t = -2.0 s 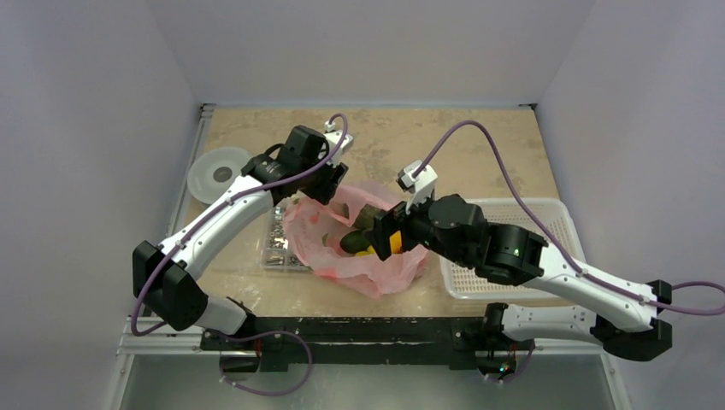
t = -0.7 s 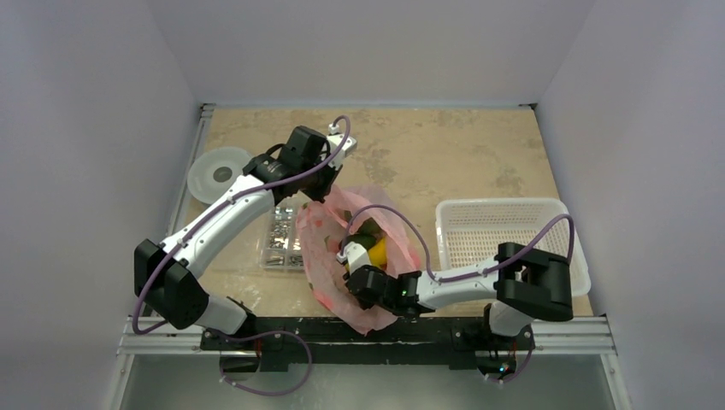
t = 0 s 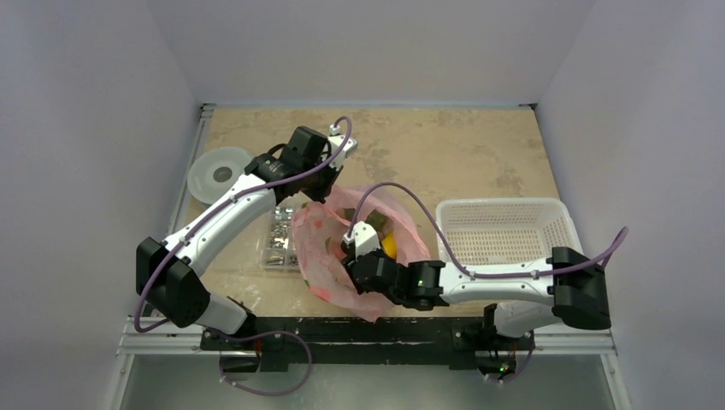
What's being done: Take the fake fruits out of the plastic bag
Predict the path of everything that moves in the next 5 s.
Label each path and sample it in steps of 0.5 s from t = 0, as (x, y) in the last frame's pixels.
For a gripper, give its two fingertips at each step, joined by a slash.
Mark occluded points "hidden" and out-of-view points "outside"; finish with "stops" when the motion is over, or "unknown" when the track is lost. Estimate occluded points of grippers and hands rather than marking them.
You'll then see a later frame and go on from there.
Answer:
dark green avocado: hidden (365, 241) (359, 241) (359, 241) (359, 241) (359, 241) hidden hidden hidden hidden (348, 233)
yellow starfruit: hidden hidden hidden hidden hidden hidden (351, 238) (352, 223) hidden (350, 212) (368, 225)
robot's left gripper: (329, 191)/(329, 192) (329, 192)/(330, 192) (314, 187)/(341, 205) (278, 216)/(307, 231) (292, 241)/(307, 248) (299, 244)/(300, 244) stops
robot's right gripper: (352, 272)/(366, 260) (357, 280)/(379, 259) (352, 282)/(377, 257) (344, 273)/(368, 251) (345, 272)/(366, 251) (348, 266)/(361, 253) (348, 249)/(365, 238) (344, 237)/(361, 227) (339, 235)/(355, 225) (346, 222)/(364, 213) (361, 241)/(383, 231)

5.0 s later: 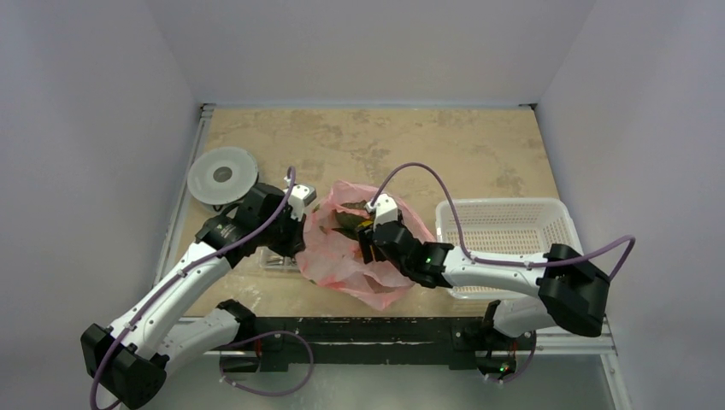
orange-yellow mango: (373, 247) (373, 248) hidden (376, 254) (377, 250) (379, 255) hidden hidden (388, 231) (383, 235) (381, 235)
robot's left gripper: (304, 246)/(305, 246) (304, 246)/(305, 247) (305, 247)/(306, 247) (305, 247)/(306, 247) (310, 242)/(310, 242) (310, 246)/(311, 247) (311, 246)/(311, 247) (311, 246)/(311, 247) (311, 246)/(312, 247) (322, 233)/(323, 234) (313, 240)/(314, 241)
robot's right gripper: (361, 242)/(383, 231) (354, 247)/(384, 232) (356, 253)/(386, 233) (354, 295)/(363, 287) (351, 274)/(379, 256) (357, 243)/(388, 225) (360, 248)/(386, 227) (358, 227)/(369, 220) (375, 230)/(376, 229) (355, 281)/(360, 277) (344, 256)/(356, 249)

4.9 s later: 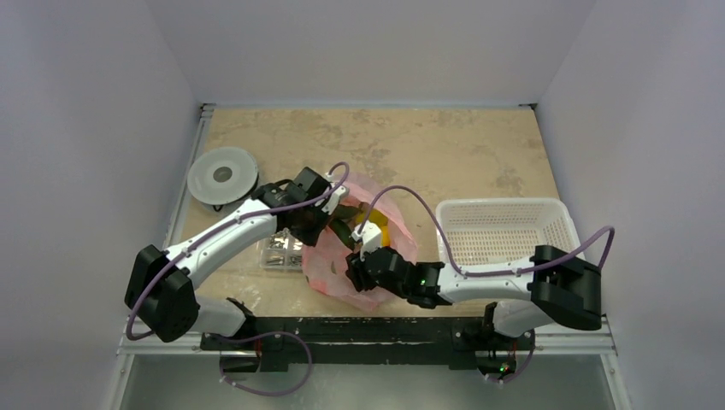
dark green avocado: (342, 232) hidden hidden hidden hidden hidden hidden (361, 215) (429, 197) hidden (461, 247)
robot's left gripper: (315, 242)/(315, 242) (310, 237)/(311, 238) (306, 237)/(307, 238) (301, 236)/(301, 237) (299, 236)/(300, 237) (307, 238)/(308, 238) (312, 238)/(313, 239) (309, 236)/(310, 237) (309, 235)/(310, 236) (310, 235)/(311, 236) (317, 226)/(317, 227)
robot's right gripper: (347, 271)/(358, 263) (344, 234)/(356, 228) (331, 241)/(355, 227) (322, 236)/(347, 221) (327, 230)/(343, 222) (342, 235)/(358, 227) (349, 232)/(366, 224) (347, 222)/(364, 214) (423, 184)/(443, 186) (475, 230)/(489, 243) (461, 224)/(486, 246)

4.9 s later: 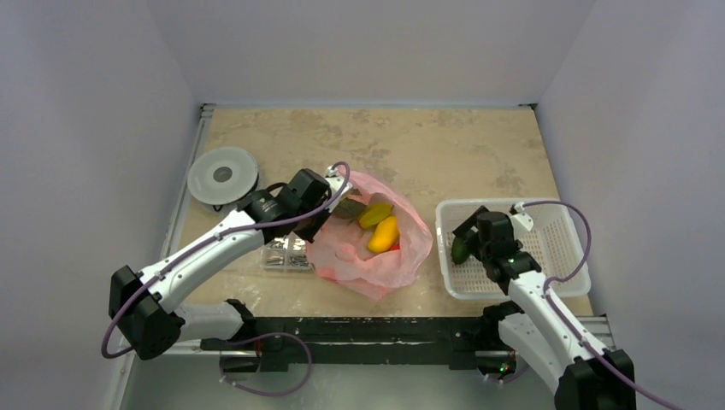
robot's right gripper: (460, 227)/(483, 250) (429, 196)/(461, 203) (356, 215)/(376, 208) (366, 226)/(389, 218) (352, 237)/(372, 228) (366, 235)/(390, 232) (369, 229)/(402, 225) (374, 228)/(397, 225) (369, 231)/(390, 227) (358, 227)/(380, 222) (364, 213)/(385, 208)

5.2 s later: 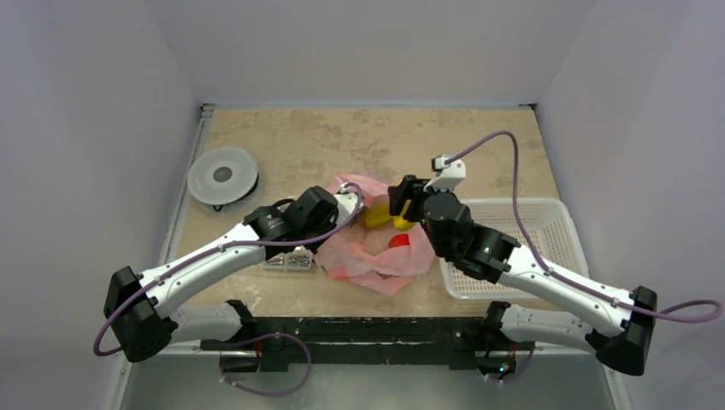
orange-yellow mango: (403, 214) (482, 226) (485, 243) (489, 249) hidden hidden (489, 248) hidden hidden (490, 248) (491, 249)
yellow starfruit: (381, 214) (381, 214) (381, 214) (381, 214) (381, 214) (381, 214) hidden hidden hidden hidden (399, 220)
robot's left gripper: (320, 234)/(321, 234) (320, 233)/(320, 234) (319, 236)/(320, 236) (320, 237)/(321, 237) (318, 234)/(319, 235) (315, 229)/(316, 229) (314, 227)/(314, 228) (317, 230)/(318, 230) (327, 240)/(328, 240) (336, 246)/(337, 247) (340, 250)/(341, 251)
robot's right gripper: (393, 186)/(417, 187) (479, 210)/(498, 224) (478, 229)/(495, 244) (475, 204)/(503, 223) (403, 204)/(435, 201) (358, 232)/(379, 219) (357, 235)/(372, 229) (344, 221)/(375, 214) (345, 212)/(376, 208) (358, 258)/(387, 248) (372, 232)/(404, 226)

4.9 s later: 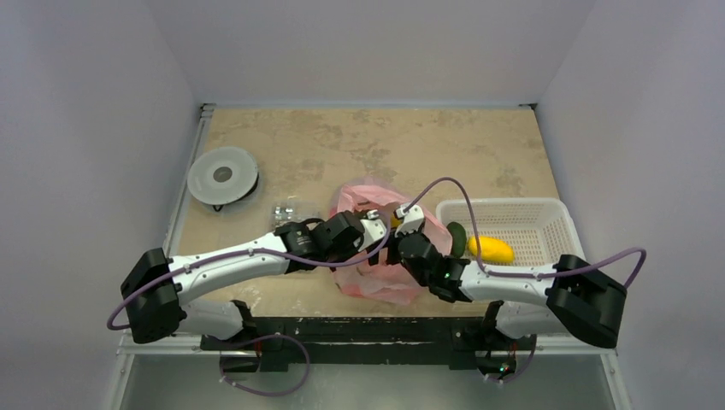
yellow starfruit: (399, 220) hidden hidden hidden (384, 239) (384, 235) (387, 221) (441, 209) (484, 230) (501, 255) (510, 269)
robot's left gripper: (340, 250)/(340, 251) (338, 247)/(338, 248) (333, 242)/(333, 243) (326, 235)/(327, 236) (321, 235)/(322, 236) (322, 236)/(323, 237) (321, 229)/(321, 230) stops
robot's right gripper: (365, 241)/(396, 232) (375, 223)/(408, 219) (375, 218)/(406, 210) (374, 216)/(391, 212) (367, 227)/(384, 222) (360, 214)/(377, 209) (361, 205)/(378, 200) (434, 165)/(453, 169) (494, 203)/(509, 217) (500, 210)/(522, 237) (480, 197)/(508, 217)

